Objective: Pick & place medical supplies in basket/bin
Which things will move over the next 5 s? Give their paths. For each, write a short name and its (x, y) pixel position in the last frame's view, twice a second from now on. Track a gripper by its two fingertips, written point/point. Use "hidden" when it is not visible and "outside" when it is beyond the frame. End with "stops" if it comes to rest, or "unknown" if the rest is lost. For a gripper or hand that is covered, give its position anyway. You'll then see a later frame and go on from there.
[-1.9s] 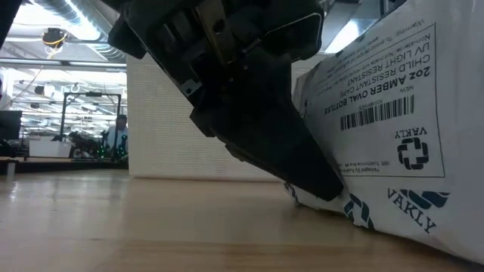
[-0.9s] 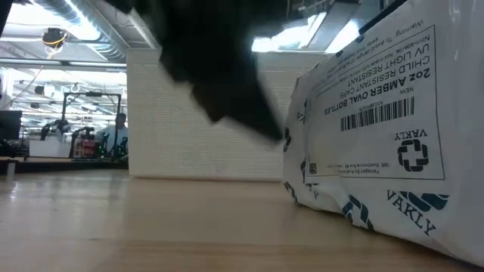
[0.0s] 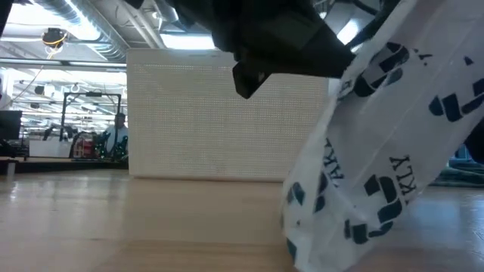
white Vakly plastic bag of bottles: (389, 128) (386, 136) (298, 47) hidden (281, 20) hidden hidden (247, 59) (240, 55) (233, 48) hidden
white perforated basket: (227, 115) (227, 115) (227, 115) (227, 115) (227, 115) (220, 115) (208, 115) stops
robot's left gripper: (354, 64)/(354, 64) (328, 94)/(332, 81) outside outside outside outside outside outside outside outside outside
robot's right gripper: (344, 34)/(390, 126) (352, 66)/(382, 123) outside/(354, 59) outside outside (260, 50)/(270, 62) (247, 84)/(258, 95) (247, 35)/(255, 46) (258, 44)/(260, 49) (257, 45)/(251, 40) (248, 87)/(236, 79)

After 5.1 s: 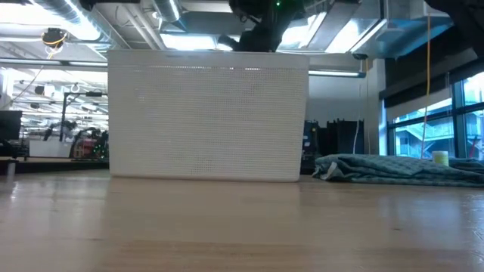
robot's left gripper: outside (141, 1)/outside (141, 1)/outside (141, 1)/outside (141, 1)/outside outside outside (114, 8)/outside (107, 24)/(104, 13) (109, 26)/(100, 12) (108, 39)/(96, 26)
robot's right gripper: (247, 94)/(235, 86) (244, 115)/(230, 108) (243, 122)/(229, 116) (247, 124)/(226, 115) (244, 121)/(224, 111) (211, 37)/(215, 31) outside outside outside outside/(372, 2) outside/(371, 6)

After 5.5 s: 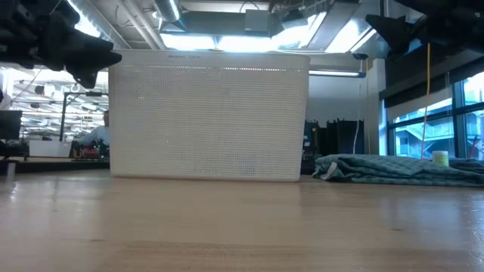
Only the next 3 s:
robot's left gripper: (121, 58)/(113, 48) (122, 60)/(113, 50) (124, 69)/(118, 62) stops
robot's right gripper: outside/(369, 11) outside/(372, 24) (391, 10)/(372, 33) (388, 37)/(372, 56) (396, 57)/(377, 72) stops

